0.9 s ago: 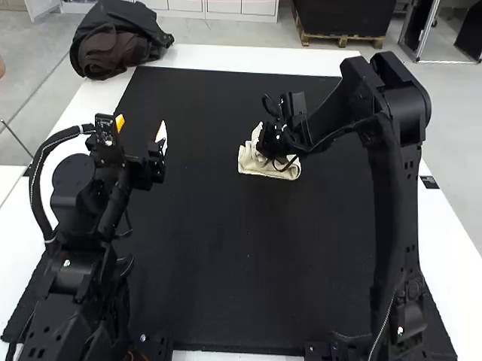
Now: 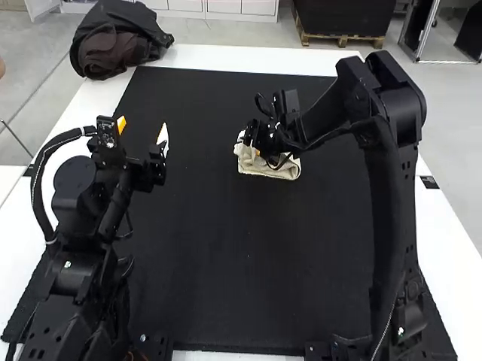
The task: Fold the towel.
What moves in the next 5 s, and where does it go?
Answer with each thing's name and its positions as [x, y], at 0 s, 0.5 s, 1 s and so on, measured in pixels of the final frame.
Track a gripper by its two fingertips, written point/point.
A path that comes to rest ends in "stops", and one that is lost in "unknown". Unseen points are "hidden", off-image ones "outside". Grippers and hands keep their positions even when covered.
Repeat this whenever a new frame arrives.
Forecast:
robot's right gripper: [239, 136]/[257, 146] [238, 111]/[256, 122] [261, 119]/[261, 119] [261, 129]/[261, 129] [258, 140]/[258, 140] [256, 146]/[256, 146] [250, 147]/[250, 147] [247, 153]/[247, 153] [243, 148]/[243, 148] [241, 148]/[241, 148] [237, 153]/[237, 153]

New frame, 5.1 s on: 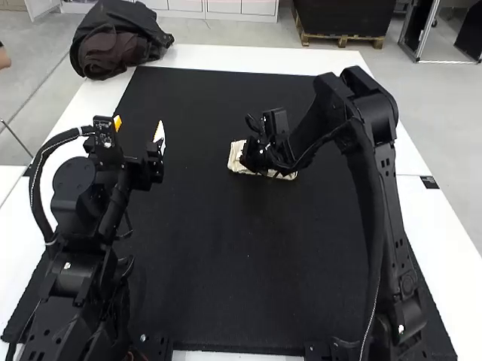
robot's left gripper: [121, 124]/[160, 125] [121, 124]/[160, 125] [121, 124]/[160, 125] [121, 124]/[160, 125] [121, 124]/[160, 125] [117, 122]/[157, 123] [113, 124]/[154, 124] [112, 131]/[153, 133] [118, 154]/[157, 157] stops
robot's right gripper: [237, 153]/[237, 153] [237, 154]/[237, 154] [237, 149]/[237, 149] [237, 129]/[237, 129] [282, 64]/[282, 64] [356, 45]/[356, 45] [409, 67]/[409, 67] [401, 109]/[401, 109] [376, 157]/[376, 157] [364, 169]/[402, 174] [365, 169]/[403, 173]

